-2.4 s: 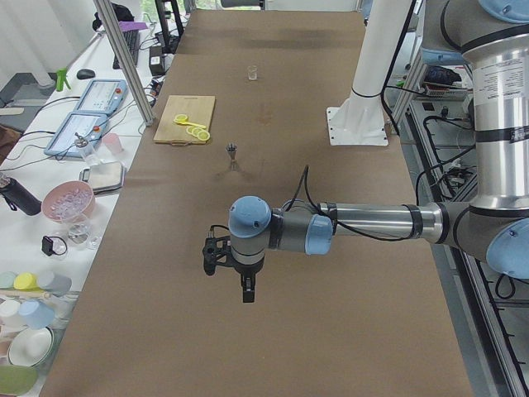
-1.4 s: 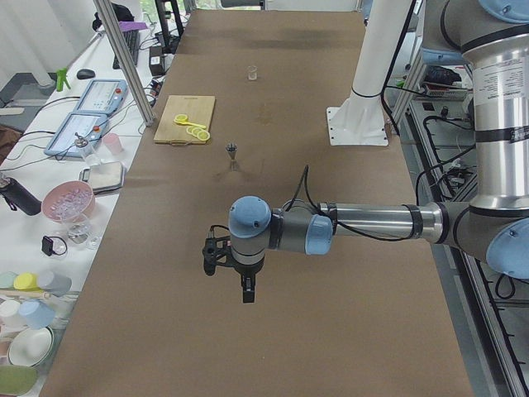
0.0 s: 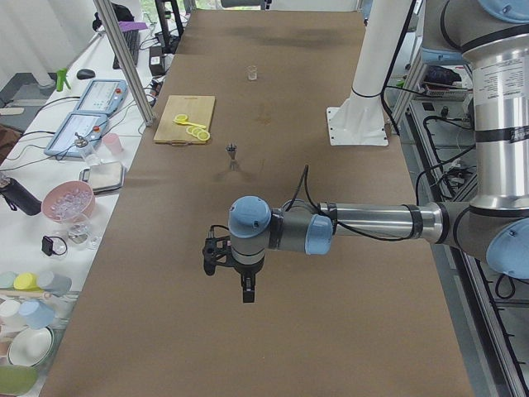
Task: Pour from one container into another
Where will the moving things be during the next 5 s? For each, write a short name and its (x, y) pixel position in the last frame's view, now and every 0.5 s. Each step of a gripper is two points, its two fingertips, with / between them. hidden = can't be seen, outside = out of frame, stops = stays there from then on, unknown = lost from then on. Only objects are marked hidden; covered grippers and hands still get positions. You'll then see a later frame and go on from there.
robot's left gripper: (248, 296)/(248, 266) (248, 296)/(248, 266) (247, 294)/(247, 264) (248, 289)/(247, 259) (251, 292)/(248, 261) (246, 286)/(243, 256) (234, 270)/(231, 241) (228, 228)/(221, 202) (227, 181)/(217, 159) (238, 157)/(231, 137) (253, 145)/(249, 126)
robot's right gripper: (268, 12)/(267, 5) (266, 12)/(263, 6) (261, 17)/(255, 12) (261, 30)/(252, 26) (264, 42)/(252, 39) (262, 50)/(249, 47) (263, 56)/(248, 52) (266, 60)/(251, 57) (268, 63)/(253, 61) (266, 65)/(251, 64) (263, 66)/(248, 64)

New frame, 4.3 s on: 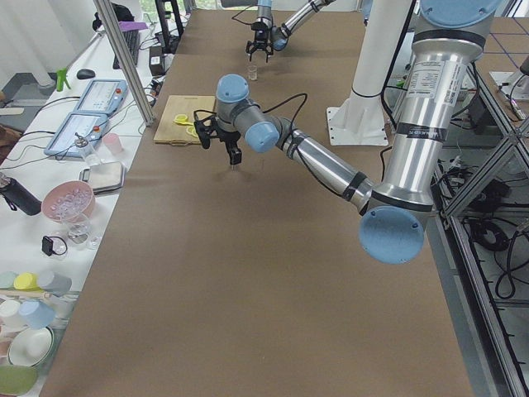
robot's left gripper: (232, 164)/(223, 143) (247, 149)/(242, 129) (261, 142)/(260, 124) (258, 145)/(257, 128) (256, 146)/(257, 131) (254, 151)/(254, 135) (248, 159)/(249, 144) (240, 161)/(240, 146) (236, 162)/(236, 147) (233, 163)/(233, 148) (232, 164)/(232, 150)
robot's right gripper: (267, 64)/(252, 63) (264, 66)/(249, 64) (262, 65)/(247, 63) (260, 64)/(245, 61) (258, 63)/(243, 60) (258, 67)/(243, 64) (260, 72)/(245, 69) (260, 74)/(246, 71) stops

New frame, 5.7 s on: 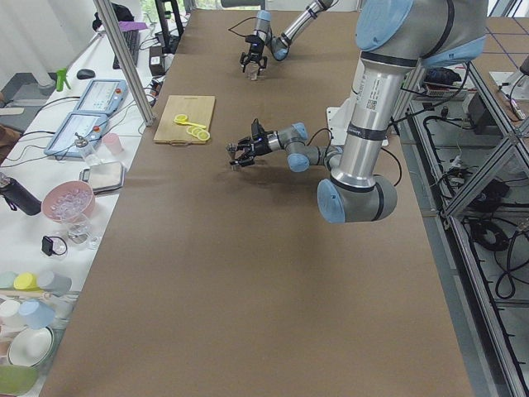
steel jigger: (232, 157) (232, 157) (232, 157) (232, 156) (229, 148) (224, 138) (220, 128) (222, 120) (224, 112) (228, 108) (236, 102)
small clear glass cup: (252, 73) (252, 73) (252, 73) (250, 70) (247, 64) (243, 56) (239, 47) (240, 43) (241, 39) stops
robot's left gripper: (231, 164)/(230, 152) (230, 163)/(230, 153) (230, 163)/(229, 155) (229, 162)/(229, 155) (228, 155)/(228, 152) (222, 147)/(222, 144) (217, 132)/(218, 129) (218, 116)/(220, 114) (221, 113)/(224, 111) (225, 112)/(228, 110) (235, 107)/(238, 105)
robot's right gripper: (258, 77)/(245, 74) (258, 78)/(245, 75) (256, 79)/(246, 76) (254, 78)/(246, 76) (249, 68)/(241, 67) (245, 61)/(237, 59) (243, 54)/(235, 52) (242, 48)/(234, 47) (244, 44)/(236, 43) stops

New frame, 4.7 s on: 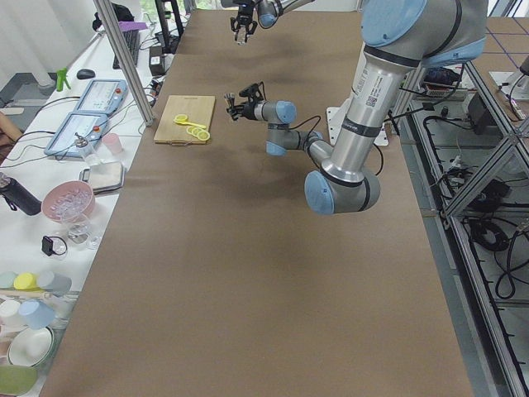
steel jigger: (231, 108) (240, 98) (249, 89) (258, 79) (263, 81) (267, 84) (271, 86) stops
small clear glass cup: (241, 37) (243, 36) (245, 35) (246, 34) (255, 34) (264, 35) (271, 37) (271, 43) (272, 50) stops
robot's left gripper: (228, 111)/(231, 109) (239, 104)/(243, 102) (248, 89)/(252, 87) (257, 80)/(261, 79) (268, 84)/(272, 83) (270, 87)/(274, 86) stops
robot's right gripper: (246, 45)/(237, 43) (247, 44)/(239, 42) (251, 42)/(242, 40) (250, 41)/(242, 39) (256, 38)/(247, 37) (273, 39)/(263, 39) (276, 44)/(266, 43) (275, 53)/(265, 52) (276, 59)/(267, 58) stops

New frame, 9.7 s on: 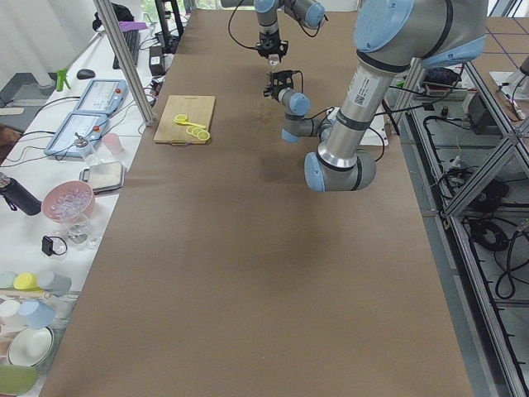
steel jigger: (271, 84) (271, 84) (271, 84) (271, 84) (271, 84) (271, 84) (271, 84) (271, 85) (268, 87) (264, 89) (253, 95)
small clear glass cup: (274, 60) (272, 60) (272, 60) (271, 60) (272, 61) (272, 61) (272, 58) (272, 56) (266, 50) (259, 45) (248, 45)
robot's left gripper: (269, 87)/(272, 86) (269, 87)/(272, 86) (269, 87)/(272, 86) (269, 87)/(273, 86) (269, 87)/(273, 86) (269, 87)/(272, 86) (269, 87)/(272, 87) (269, 87)/(272, 86) (268, 88)/(272, 87) (262, 91)/(266, 90) (243, 93)/(247, 93)
robot's right gripper: (280, 63)/(271, 64) (279, 64)/(269, 65) (278, 64)/(268, 65) (277, 63)/(268, 64) (278, 63)/(268, 63) (278, 63)/(269, 63) (279, 63)/(269, 64) (280, 61)/(270, 62) (278, 57)/(268, 57) (264, 51)/(255, 51) (246, 47)/(237, 47)

